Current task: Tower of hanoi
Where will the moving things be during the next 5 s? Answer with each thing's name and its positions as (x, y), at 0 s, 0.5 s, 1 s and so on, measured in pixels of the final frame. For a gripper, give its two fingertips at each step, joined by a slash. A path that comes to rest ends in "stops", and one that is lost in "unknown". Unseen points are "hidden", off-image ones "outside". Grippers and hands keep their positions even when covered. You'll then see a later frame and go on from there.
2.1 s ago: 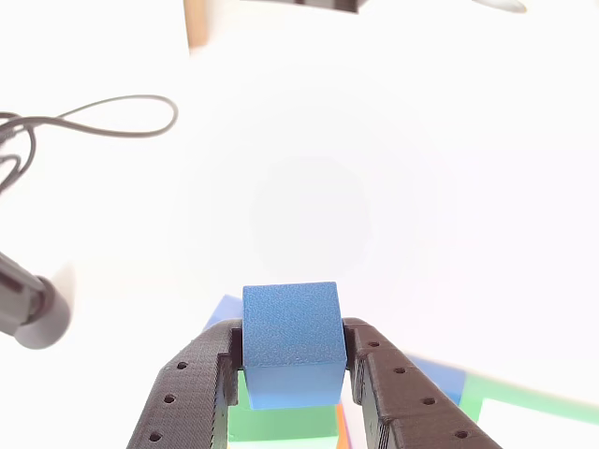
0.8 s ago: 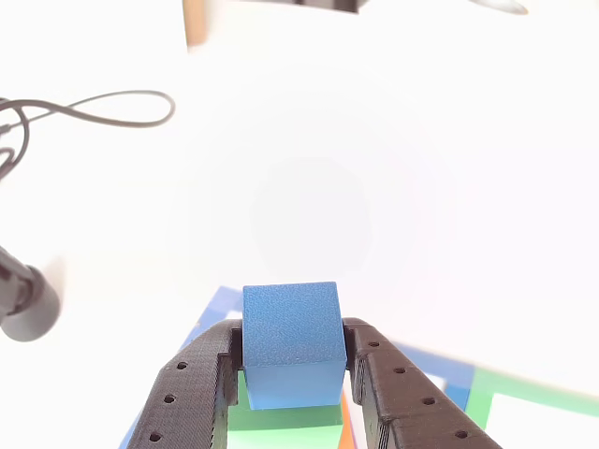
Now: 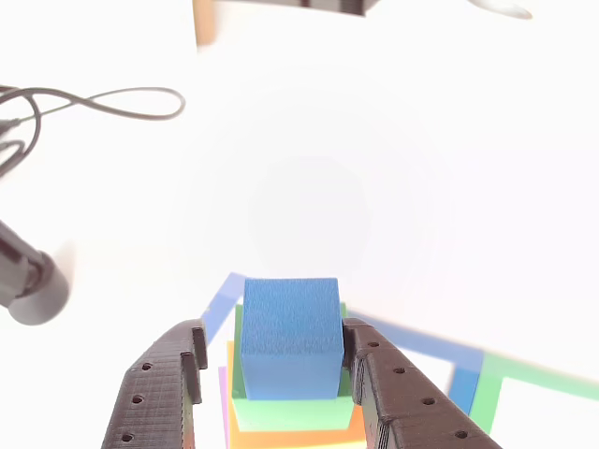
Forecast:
small blue cube: (291, 339) (290, 393) (268, 432) (279, 392) (267, 292) (236, 265) (156, 259) (39, 283) hidden hidden hidden
green block: (293, 366) (292, 414) (270, 441) (280, 396) (274, 299) (258, 274) (190, 264) (51, 293) (0, 327) hidden hidden
orange block: (296, 403) (292, 442) (272, 447) (281, 406) (280, 312) (277, 287) (222, 272) (82, 289) (16, 324) (13, 347) (11, 368)
large purple block: (297, 429) (293, 447) (274, 447) (283, 410) (285, 323) (291, 295) (245, 276) (114, 285) (50, 311) (46, 331) (42, 348)
dark robot gripper: (197, 323)/(347, 322) (150, 325)/(345, 322) (181, 326)/(345, 322) (276, 325)/(345, 322) (294, 326)/(345, 322) stops

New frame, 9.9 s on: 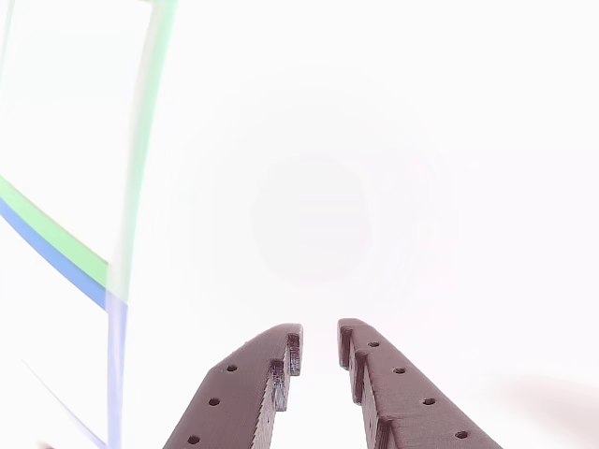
small blue cube: hidden hidden hidden hidden hidden hidden hidden (494, 112) (382, 198) (256, 205) (184, 256)
green block: hidden hidden hidden hidden hidden hidden hidden (489, 134) (377, 217) (252, 227) (185, 285)
orange block: hidden hidden hidden hidden hidden hidden hidden (488, 153) (373, 234) (251, 246) (192, 310)
large purple block: hidden hidden hidden hidden hidden hidden hidden (486, 165) (372, 245) (251, 259) (196, 327)
dark robot gripper: (297, 326)/(345, 322) (297, 326)/(345, 322) (297, 326)/(345, 322) (297, 326)/(345, 322) (297, 326)/(345, 322) (297, 326)/(345, 322) (297, 326)/(345, 322) (296, 327)/(345, 322) (261, 326)/(345, 323) (178, 324)/(345, 322) (126, 327)/(345, 322)

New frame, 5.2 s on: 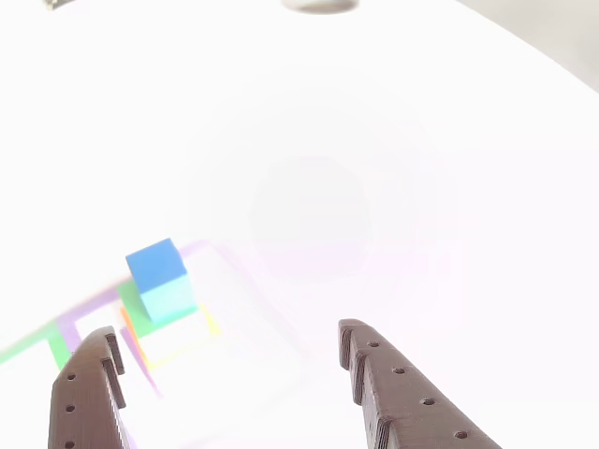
small blue cube: (161, 281) (162, 311) (176, 299) (205, 324) (238, 360) (259, 377) (274, 368) (288, 352) (294, 346) stops
green block: (164, 313) (165, 352) (175, 350) (201, 377) (231, 414) (250, 431) (257, 425) (262, 413) (263, 413) (280, 416) (341, 367)
orange block: (174, 340) (175, 383) (189, 382) (213, 405) (239, 436) (256, 447) (262, 447) (266, 447) (267, 447) (282, 439) (339, 381)
large purple block: (181, 359) (184, 404) (196, 408) (217, 422) (241, 441) (258, 447) hidden hidden hidden (292, 447) (337, 391)
dark robot gripper: (109, 329)/(345, 322) (95, 332)/(345, 322) (90, 332)/(345, 322) (90, 332)/(345, 322) (90, 332)/(345, 322) (117, 329)/(345, 322) (165, 325)/(346, 322) (216, 323)/(348, 322) (236, 323)/(348, 322) stops

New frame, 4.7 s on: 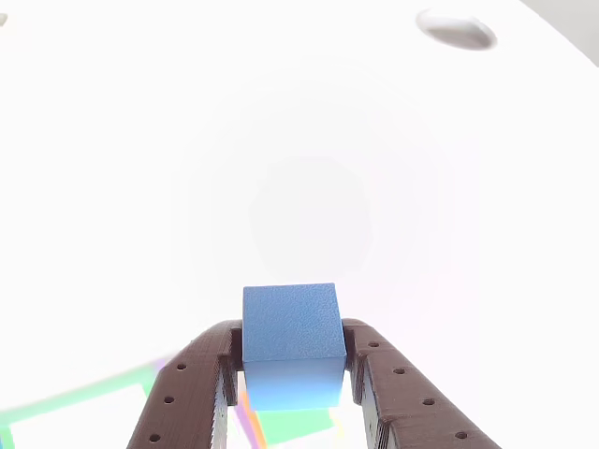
small blue cube: (294, 346) (294, 346) (294, 346) (294, 346) (294, 346) (294, 346) (294, 346) (293, 349) (279, 373) (216, 428) (171, 329)
green block: (292, 416) (373, 334) (436, 292) (520, 288) (597, 295) hidden hidden hidden hidden (594, 329) (437, 259)
orange block: (293, 433) (370, 346) (430, 303) (504, 305) (580, 311) (594, 289) hidden hidden hidden (566, 374) (429, 283)
large purple block: (292, 447) (366, 354) (423, 310) (489, 319) (559, 337) (588, 322) (597, 327) (597, 344) (588, 362) (535, 402) (418, 299)
dark robot gripper: (236, 323)/(348, 322) (236, 323)/(348, 322) (236, 323)/(348, 322) (236, 323)/(348, 322) (236, 323)/(348, 322) (236, 322)/(348, 322) (236, 322)/(348, 321) (224, 322)/(347, 321) (174, 322)/(345, 321) (151, 325)/(345, 322) (289, 326)/(345, 322)

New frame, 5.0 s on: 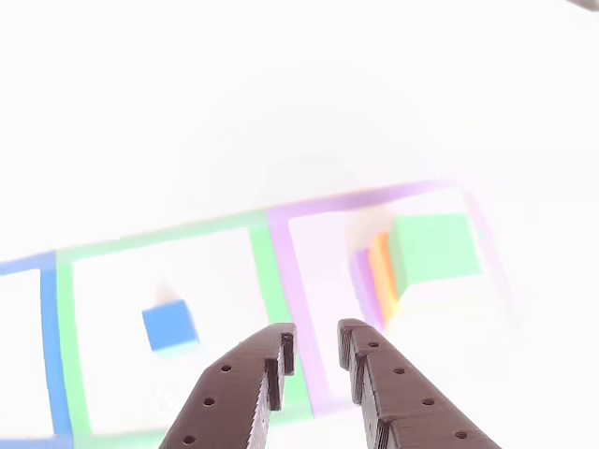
small blue cube: (171, 329) (132, 230) (66, 284) (2, 371) hidden hidden hidden hidden hidden hidden hidden
green block: (437, 259) (290, 149) (209, 170) (160, 244) (182, 310) (201, 313) (214, 323) (228, 340) (256, 343) (272, 334) (275, 332)
orange block: (429, 283) (287, 166) (211, 190) (168, 270) (192, 344) (211, 357) (225, 372) (240, 393) (266, 400) (279, 395) (280, 396)
large purple block: (418, 299) (284, 179) (211, 204) (176, 291) (200, 368) (218, 385) (231, 404) (244, 426) (269, 435) (282, 430) (284, 431)
dark robot gripper: (289, 326)/(345, 322) (289, 327)/(345, 323) (169, 326)/(345, 323) (62, 338)/(345, 322) (42, 343)/(345, 322) (39, 344)/(345, 322) (36, 345)/(345, 322) (41, 343)/(345, 322) (92, 334)/(346, 322) (174, 324)/(348, 322) (197, 323)/(348, 322)

